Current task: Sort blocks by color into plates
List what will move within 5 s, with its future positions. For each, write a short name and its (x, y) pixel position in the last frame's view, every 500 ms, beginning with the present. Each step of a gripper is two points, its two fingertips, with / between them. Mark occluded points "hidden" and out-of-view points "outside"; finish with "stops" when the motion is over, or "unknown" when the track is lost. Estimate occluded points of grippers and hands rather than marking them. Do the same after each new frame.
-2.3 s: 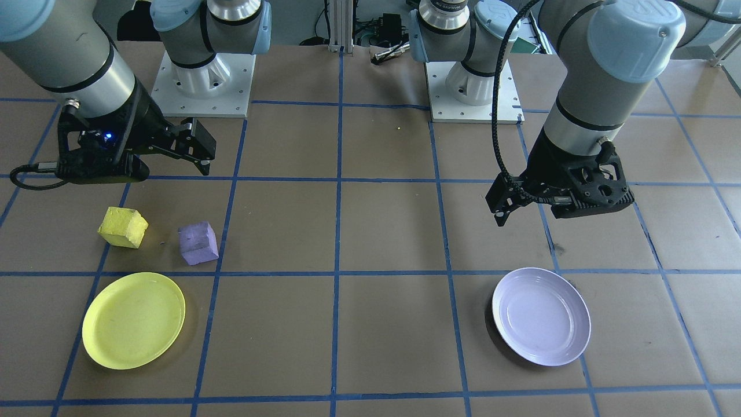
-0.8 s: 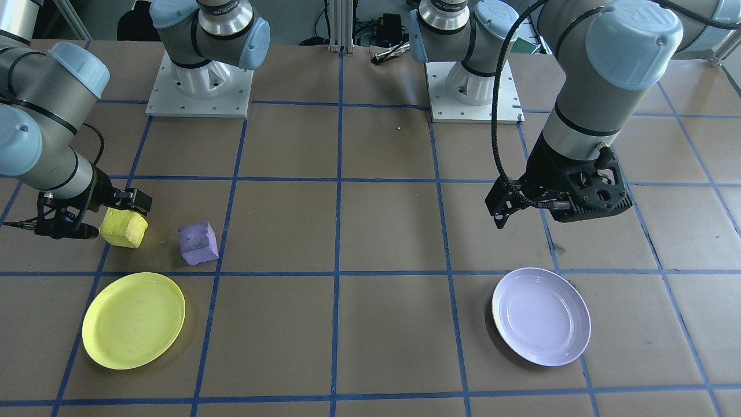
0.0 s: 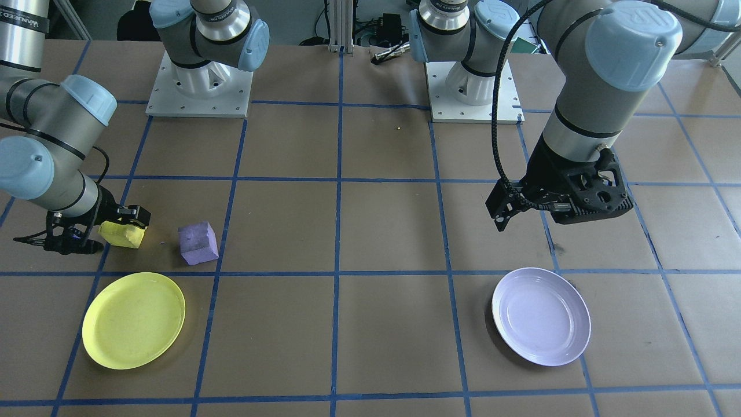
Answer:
yellow block: (123, 227) (95, 249) (103, 265) (120, 279) (137, 294) stops
purple block: (198, 243) (198, 243) (198, 243) (198, 243) (198, 243) (198, 243) (198, 243) (198, 243) (228, 238) (288, 227) (343, 218)
robot's right gripper: (130, 225)/(123, 224) (100, 231)/(92, 231) (127, 293)/(89, 295) (158, 287)/(109, 292) (190, 244)/(140, 251) (218, 219)/(177, 229) (216, 230)/(173, 244) (204, 242)/(200, 244) (216, 225)/(213, 226) (281, 211)/(277, 210) (355, 210)/(335, 209)

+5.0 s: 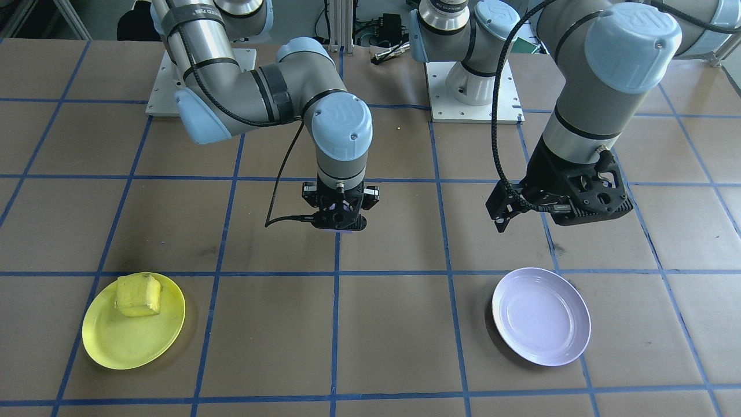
purple block: (343, 218) (348, 223) (352, 229) (357, 234) (357, 234) (357, 234) (357, 234) (357, 234) (357, 234) (360, 233) (396, 239)
robot's left gripper: (553, 219)/(500, 227) (553, 222)/(501, 230) (549, 232)/(497, 240) (521, 238)/(469, 242) (438, 230)/(389, 234) (395, 222)/(350, 227) (384, 214)/(342, 219) (378, 218)/(338, 222) (354, 224)/(354, 224) (356, 224)/(356, 224) (382, 223)/(382, 223)
robot's right gripper: (349, 211)/(334, 210) (380, 216)/(339, 220) (378, 224)/(335, 231) (288, 236)/(239, 252) (217, 157)/(156, 171) (208, 115)/(144, 127) (209, 115)/(146, 127) (204, 115)/(140, 126) (204, 114)/(140, 125) (211, 116)/(149, 127) (193, 119)/(129, 126)

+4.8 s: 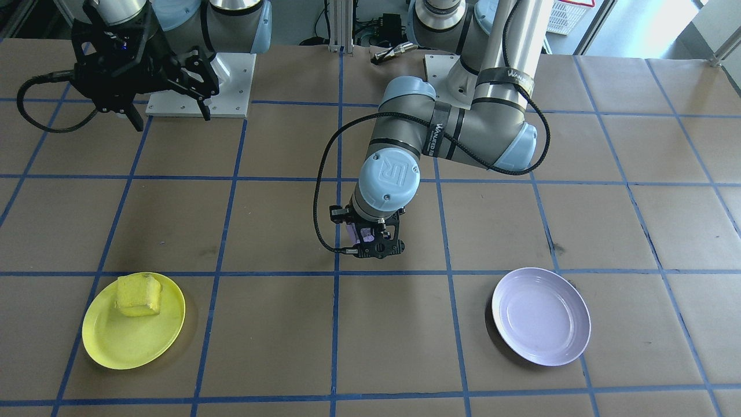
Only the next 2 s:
purple block: (362, 233) (465, 252) (501, 275) (536, 298) (567, 317)
robot's left gripper: (363, 220)/(363, 220) (461, 235)/(461, 235) (550, 266)/(549, 266) (579, 296)/(533, 293) (585, 301)/(538, 298)
robot's right gripper: (205, 117)/(143, 127) (202, 117)/(139, 126) (187, 119)/(122, 124) (198, 119)/(134, 127) (202, 119)/(139, 128)

